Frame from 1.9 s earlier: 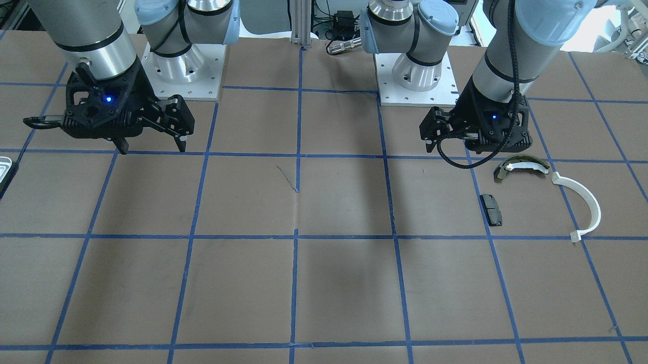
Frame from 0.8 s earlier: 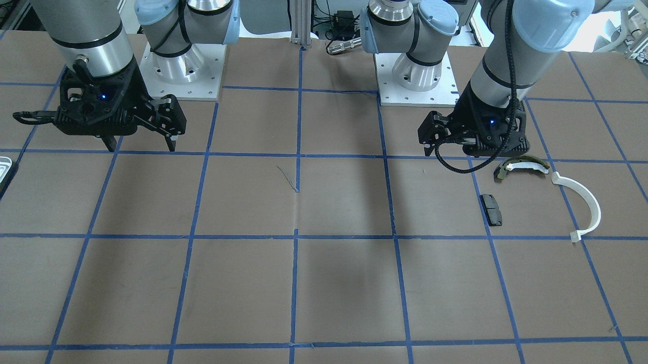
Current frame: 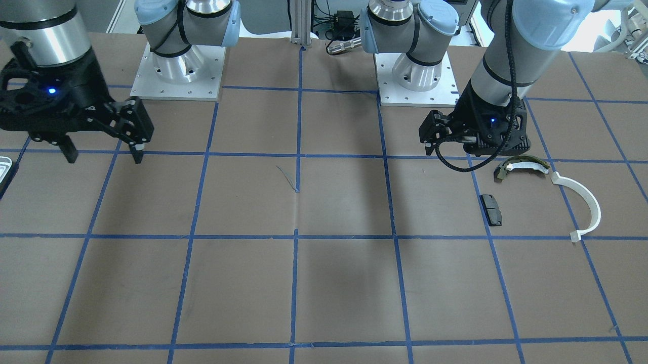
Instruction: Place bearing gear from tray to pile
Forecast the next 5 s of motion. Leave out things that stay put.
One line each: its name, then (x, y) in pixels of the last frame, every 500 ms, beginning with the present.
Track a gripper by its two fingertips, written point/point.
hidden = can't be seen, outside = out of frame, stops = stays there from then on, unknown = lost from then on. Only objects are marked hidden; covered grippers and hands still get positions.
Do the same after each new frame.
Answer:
robot's left gripper: (473, 154)/(429, 152) (473, 153)/(429, 152) (472, 154)/(428, 152) (473, 151)/(429, 150) (471, 154)/(427, 153) (473, 158)/(429, 157) (472, 161)/(428, 160) (473, 165)/(429, 163) (482, 164)/(437, 164) (484, 168)/(439, 169) (486, 169)/(440, 170)
robot's right gripper: (136, 158)/(76, 157) (49, 170)/outside outside outside outside outside outside outside outside outside outside

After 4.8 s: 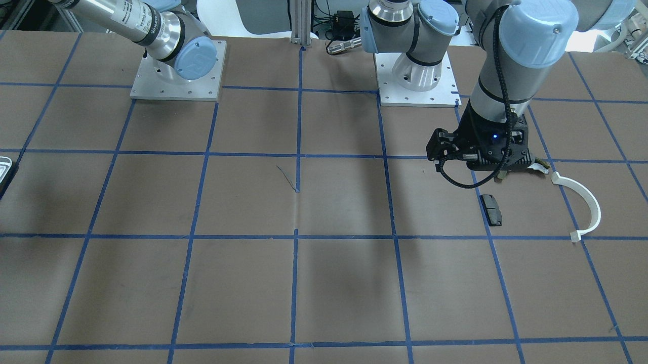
robot's left gripper: (485, 168)/(439, 169) (488, 170)/(442, 172) (488, 171)/(443, 173) (489, 171)/(443, 173) (488, 171)/(443, 172) (488, 170)/(443, 172) (486, 172)/(441, 173) (476, 169)/(431, 169) (467, 165)/(422, 162) (463, 163)/(419, 160) (438, 170)/(397, 166)
robot's right gripper: outside outside outside outside outside outside (86, 211)/(77, 207) (208, 191)/(199, 189) (294, 188)/(285, 187) (311, 195)/(298, 195) (278, 212)/(241, 214)

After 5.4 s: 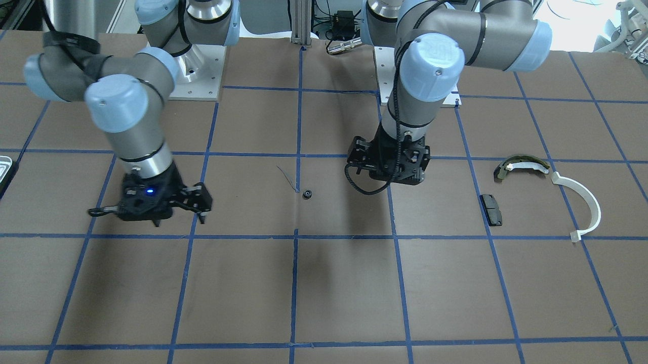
robot's left gripper: (400, 177)/(360, 172) (355, 189)/(318, 182) (332, 194)/(300, 186) (326, 197)/(298, 191) (320, 196)/(304, 192) (315, 195)/(305, 192) (315, 197)/(307, 194) (358, 207)/(348, 205) (465, 222)/(454, 221) (536, 214)/(526, 213) (543, 210)/(534, 208)
robot's right gripper: (202, 219)/(162, 221) (68, 206)/(23, 208) outside outside outside outside outside outside outside outside outside

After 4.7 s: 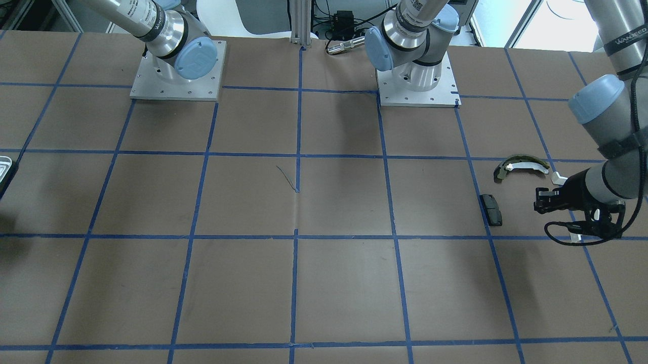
robot's left gripper: (543, 209)/(534, 208) (538, 210)/(530, 209) (529, 206)/(521, 205) (531, 205)/(520, 203) (549, 207)/(516, 202) (561, 216)/(523, 211) (532, 210)/(491, 208) (485, 205)/(444, 202) (423, 202)/(383, 200) (364, 204)/(327, 202) (344, 207)/(309, 202)
robot's right gripper: outside outside (14, 220)/(2, 222) (117, 223)/(106, 224) (229, 210)/(219, 209) (302, 203)/(293, 202) (323, 207)/(314, 206) (314, 220)/(282, 218) (220, 192)/(175, 193) (175, 146)/(122, 147) (179, 156)/(127, 157)

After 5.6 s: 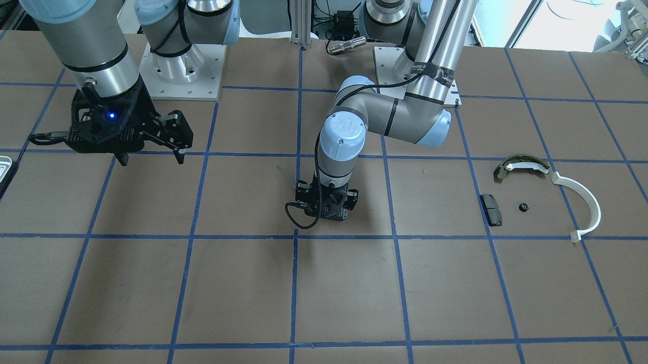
robot's left gripper: (337, 212)/(307, 207) (332, 217)/(307, 212) (324, 214)/(314, 213) (327, 214)/(317, 212) (353, 220)/(344, 219) (446, 230)/(437, 229) (515, 222)/(506, 221) (551, 207)/(543, 206) (538, 205)/(531, 204) stops

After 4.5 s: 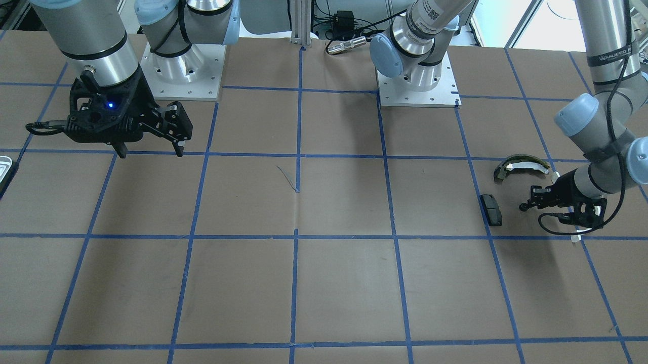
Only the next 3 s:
robot's left gripper: (536, 206)/(528, 205) (536, 207)/(528, 206) (549, 208)/(522, 204) (555, 210)/(519, 204) (528, 193)/(485, 189) (472, 164)/(427, 158) (450, 137)/(406, 132)

